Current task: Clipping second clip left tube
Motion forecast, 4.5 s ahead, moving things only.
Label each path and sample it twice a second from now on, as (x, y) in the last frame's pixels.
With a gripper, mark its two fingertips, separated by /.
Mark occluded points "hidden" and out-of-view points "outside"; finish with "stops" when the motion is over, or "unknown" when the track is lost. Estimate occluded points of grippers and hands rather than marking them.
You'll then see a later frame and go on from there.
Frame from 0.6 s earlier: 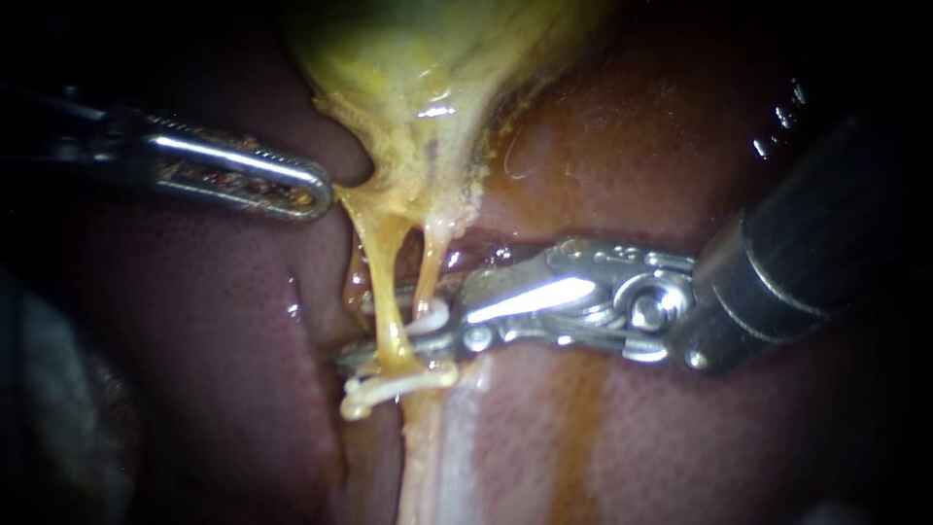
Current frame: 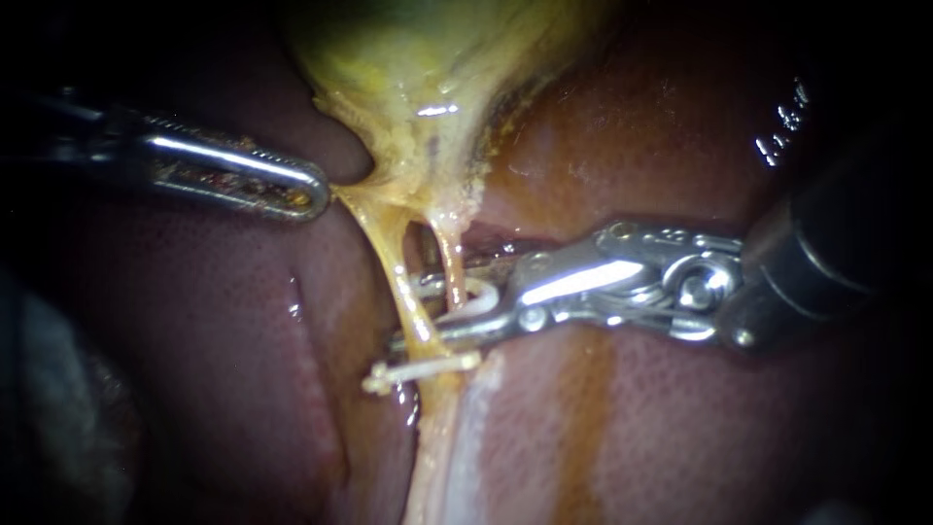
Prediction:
white surgical clip: (455, 308) (467, 309) (478, 311) (478, 315) (470, 314) (441, 323) (410, 346) (384, 365) (378, 365) (376, 362)
closed white surgical clip: (421, 372) (416, 365) (410, 358) (407, 354) (407, 355) (407, 358) (401, 371) (396, 382) stops
yellow tissue tube: (413, 314) (407, 310) (401, 307) (398, 305) (397, 305) (397, 307) (392, 312) stops
right gripper: (413, 283)/(388, 344) (419, 286)/(398, 350) (425, 290)/(408, 357) (423, 293)/(407, 363) (422, 295)/(404, 359) (400, 302)/(376, 364) (365, 320)/(346, 388) (334, 336)/(321, 408) (324, 347)/(317, 405) (322, 356)/(324, 376)

